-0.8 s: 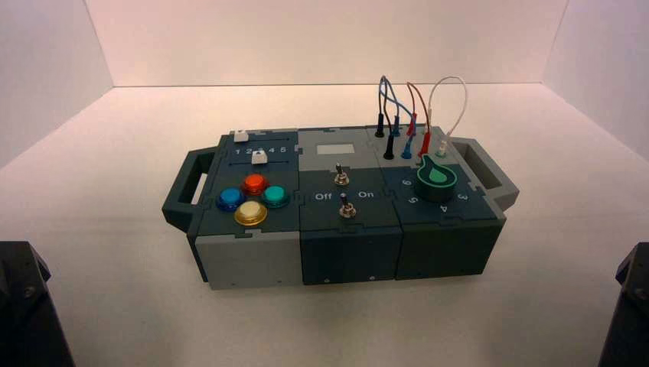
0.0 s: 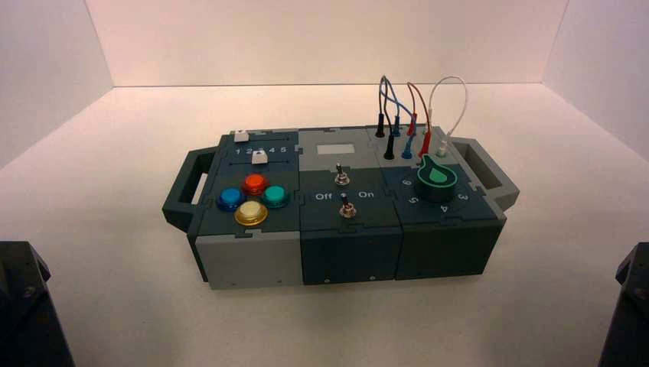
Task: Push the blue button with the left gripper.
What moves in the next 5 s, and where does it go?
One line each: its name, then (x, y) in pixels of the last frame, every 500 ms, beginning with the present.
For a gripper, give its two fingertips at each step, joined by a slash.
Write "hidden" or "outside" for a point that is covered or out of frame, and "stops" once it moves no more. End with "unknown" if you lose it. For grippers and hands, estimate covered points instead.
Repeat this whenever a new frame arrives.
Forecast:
robot's left gripper: outside outside (181, 43)/(181, 43) (209, 112)/(209, 112) (221, 145)/(221, 145) (229, 176)/(230, 176) (234, 189)/(234, 189) (243, 192)/(243, 192) (241, 178)/(241, 178) (239, 198)/(239, 198) (235, 178)/(235, 178)
robot's right gripper: outside outside (378, 63)/(379, 63) (337, 98)/(337, 98) (334, 114)/(334, 114) (332, 122)/(332, 122) (328, 122)/(328, 122) (326, 120)/(327, 120) (327, 121)/(327, 121) (327, 123)/(327, 123) (329, 127)/(329, 127)

